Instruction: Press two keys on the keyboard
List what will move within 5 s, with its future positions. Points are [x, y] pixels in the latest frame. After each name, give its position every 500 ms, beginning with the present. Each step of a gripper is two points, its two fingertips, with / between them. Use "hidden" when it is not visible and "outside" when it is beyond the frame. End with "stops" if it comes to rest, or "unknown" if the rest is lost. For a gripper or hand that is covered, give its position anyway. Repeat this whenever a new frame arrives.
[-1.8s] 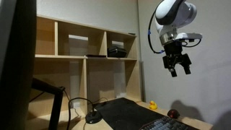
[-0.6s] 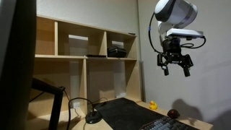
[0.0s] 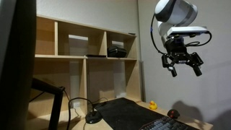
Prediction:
gripper: [198, 76]/[176, 76] [192, 75]/[171, 75] [177, 72]/[159, 70] [184, 72]/[163, 70] [185, 72]/[164, 69] [185, 73]/[164, 72] [193, 108]/[169, 107] [192, 117]/[168, 115] outside outside outside

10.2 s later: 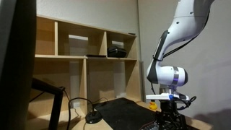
gripper: outside outside outside outside outside outside outside outside outside [166, 118]/[148, 110] [164, 110]/[146, 102]

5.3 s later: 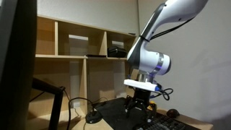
gripper: [146, 127]/[129, 119] [133, 129]/[118, 120] [125, 128]/[113, 118] [125, 129]/[113, 119] outside/[113, 119] outside/[115, 120] outside/[115, 120] [125, 129]/[115, 119] outside/[122, 125] [127, 129]/[118, 118] [127, 123]/[118, 113]

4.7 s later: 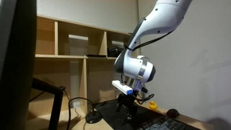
gripper: [127, 123]/[118, 112] [127, 123]/[119, 113] [127, 123]/[119, 113] outside/[119, 126] outside/[119, 126] outside/[119, 126] [137, 129]/[127, 119] [141, 113]/[130, 103] [133, 124]/[124, 113] [132, 126]/[124, 115] outside/[120, 123]

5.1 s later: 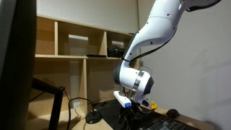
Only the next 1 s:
gripper: outside/[120, 124] outside/[120, 123] [135, 122]/[127, 112]

